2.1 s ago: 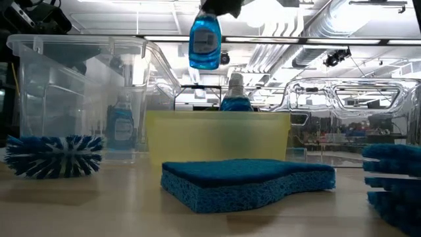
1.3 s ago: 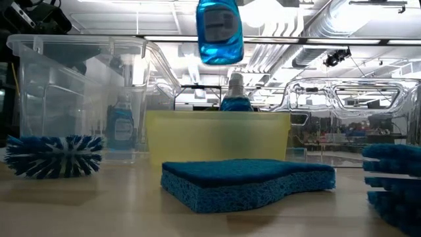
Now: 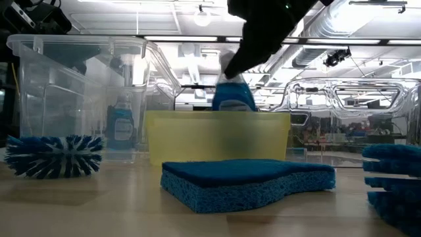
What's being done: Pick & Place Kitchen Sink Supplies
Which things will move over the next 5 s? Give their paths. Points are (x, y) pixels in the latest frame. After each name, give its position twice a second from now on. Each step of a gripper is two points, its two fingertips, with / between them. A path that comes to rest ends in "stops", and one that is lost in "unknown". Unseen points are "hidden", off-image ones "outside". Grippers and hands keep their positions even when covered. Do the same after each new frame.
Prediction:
blue dish soap bottle: (234, 107) (234, 111) (241, 113) stops
clear bin with cut-out handles: (352, 122) (352, 122) (352, 122) (352, 122) (352, 122) (352, 122) (352, 122) (352, 122) (352, 122) (355, 117) (362, 113)
blue dish brush: (403, 187) (403, 187) (403, 187) (403, 187) (403, 187) (403, 187) (403, 187) (403, 187) (403, 187) (404, 185) (407, 176)
robot's right gripper: (226, 74)/(226, 76) (227, 84)/(228, 86) (237, 84)/(237, 86) (239, 85)/(238, 88) (242, 76)/(241, 79) (262, 63)/(263, 70) (321, 53)/(329, 66) (398, 69)/(411, 73) outside outside outside

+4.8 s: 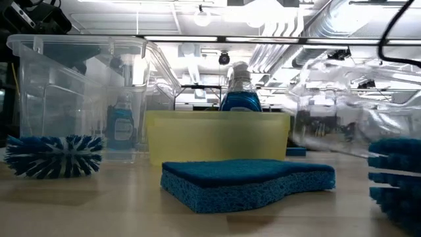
clear bin with cut-out handles: (360, 109) (364, 120) (363, 124) (362, 124) (357, 125) (347, 125) stops
blue dish brush: (405, 182) (410, 167) (410, 168) (409, 174) (406, 183) (404, 187) stops

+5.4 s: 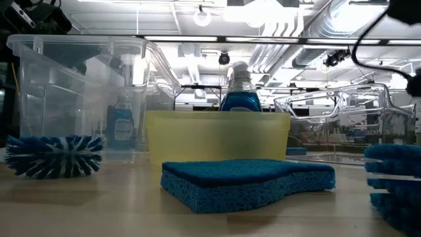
yellow-green dish brush: hidden (413, 55) (392, 43) (351, 57) (340, 94) (347, 109) (355, 120) (356, 145) stops
robot's right gripper: outside outside (395, 45)/(397, 47) (329, 54)/(333, 55) (327, 88)/(331, 90) (334, 105)/(337, 107) (338, 109)/(343, 112) (341, 107)/(350, 112) (323, 53)/(328, 62) outside/(342, 13) outside

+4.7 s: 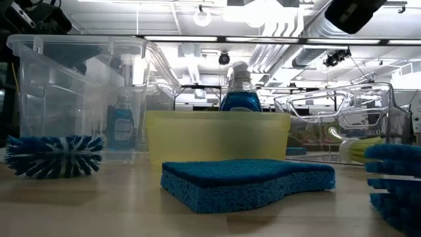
blue dish brush: (404, 187) (404, 187) (404, 187) (404, 187) (403, 187) (408, 188) (415, 154) (416, 66) (404, 10) (381, 18) (357, 67)
robot's right gripper: outside outside outside outside/(408, 171) outside/(419, 176) outside outside outside outside (396, 22)/(387, 24) (365, 67)/(360, 67)

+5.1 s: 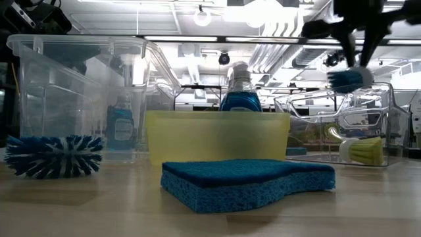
blue dish brush: (352, 79) (352, 95) (349, 107) (339, 101) (349, 125) stops
robot's right gripper: (359, 74)/(353, 74) (349, 99)/(344, 99) (350, 105)/(343, 105) (342, 105)/(335, 105) (343, 105)/(332, 105) (337, 84)/(319, 85) (326, 71)/(314, 76) (305, 75)/(299, 81) (293, 104)/(292, 108) (285, 128)/(281, 130) (294, 142)/(289, 142)

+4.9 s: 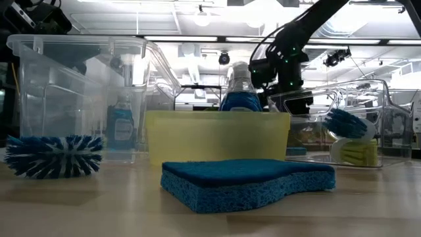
blue sponge: (289, 152) (289, 152) (289, 152) (289, 152) (289, 152) (289, 152) (289, 152) (286, 141) (282, 111) (288, 50) (293, 20)
robot's right gripper: (293, 140)/(288, 141) (291, 146)/(287, 146) (293, 153)/(289, 152) (287, 148)/(287, 147) (281, 140)/(282, 141) (277, 154)/(281, 151) (277, 156)/(281, 154) (279, 152)/(281, 151) (275, 111)/(277, 112) (280, 45)/(279, 49) (286, 14)/(284, 22)

